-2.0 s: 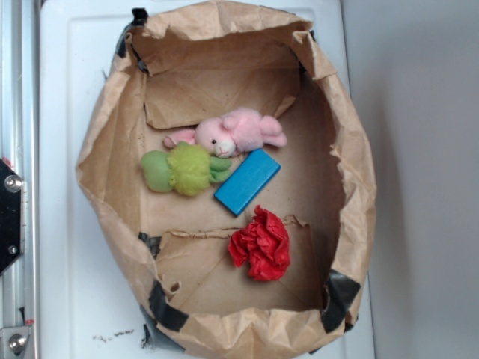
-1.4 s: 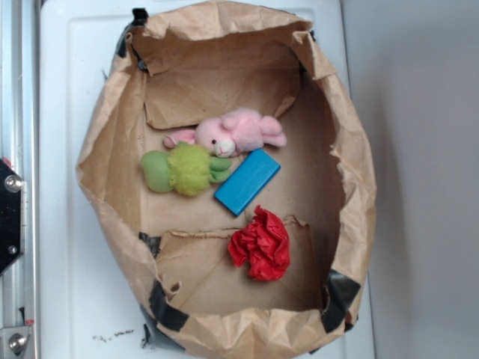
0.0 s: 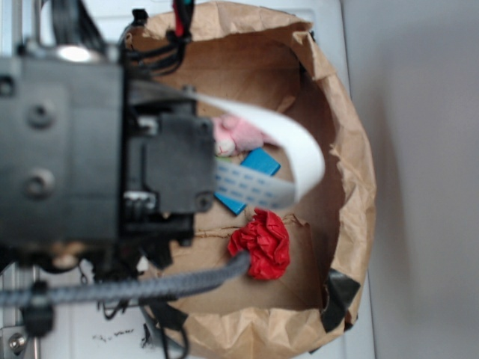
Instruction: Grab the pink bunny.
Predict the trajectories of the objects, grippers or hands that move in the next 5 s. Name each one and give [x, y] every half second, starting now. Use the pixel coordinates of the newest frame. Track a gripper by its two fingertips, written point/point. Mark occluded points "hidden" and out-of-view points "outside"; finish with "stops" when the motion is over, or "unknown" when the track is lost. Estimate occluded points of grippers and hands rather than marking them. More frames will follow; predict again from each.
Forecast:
pink plush bunny: [231, 133] [231, 133] hidden [231, 133] [231, 133] [231, 133] [231, 133] [231, 133] hidden hidden [242, 132]
green plush toy: [184, 170] [184, 170] [184, 170] [184, 170] [184, 170] [184, 170] [184, 170] [184, 170] [184, 170] [189, 165] [187, 157]
crumpled red paper: [260, 245] [260, 245] [260, 245] [260, 245] [260, 245] [260, 245] [260, 245] [260, 245] [260, 243] [277, 243] [295, 248]
black robot gripper: [127, 262]/[127, 93] [128, 263]/[128, 95] [239, 213]/[243, 64] [267, 172]/[270, 51] [257, 171]/[259, 64] [250, 178]/[253, 73] [232, 181]/[235, 86] [225, 187]/[229, 95] [219, 196]/[228, 105] [251, 192]/[261, 107] [266, 186]/[280, 110]

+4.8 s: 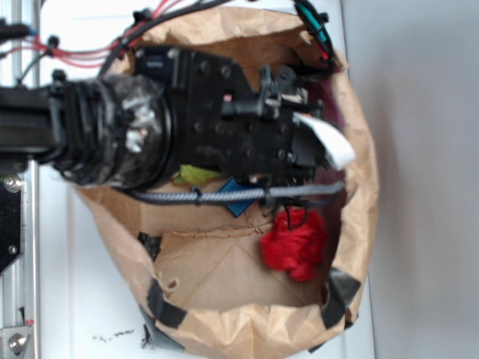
pink plush bunny: [243, 129] [239, 136] [228, 145] [216, 140] stops
green plush toy: [191, 159] [181, 156] [170, 159] [164, 160] [164, 160] [164, 160] [164, 160] [164, 160] [164, 160] [163, 164] hidden
blue block: [248, 182] [233, 185] [221, 193] stops
black robot gripper: [274, 188]/[284, 106] [253, 184]/[270, 114] [229, 189]/[244, 113] [204, 183]/[221, 101] [199, 174]/[215, 87] [200, 160]/[214, 79] [207, 165]/[220, 84] [210, 168]/[223, 86] [198, 171]/[217, 90] [189, 180]/[213, 93] [184, 189]/[211, 107]

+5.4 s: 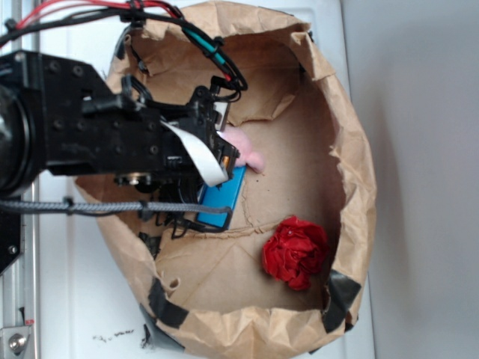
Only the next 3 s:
pink plush bunny: [212, 144] [211, 144] [210, 144] [210, 146] [208, 129] [206, 114] [206, 131]
black robot gripper: [182, 196]/[210, 120] [180, 191]/[206, 122] [180, 189]/[202, 125] [181, 192]/[199, 130] [191, 177]/[199, 114] [201, 163]/[197, 100] [201, 182]/[201, 116]

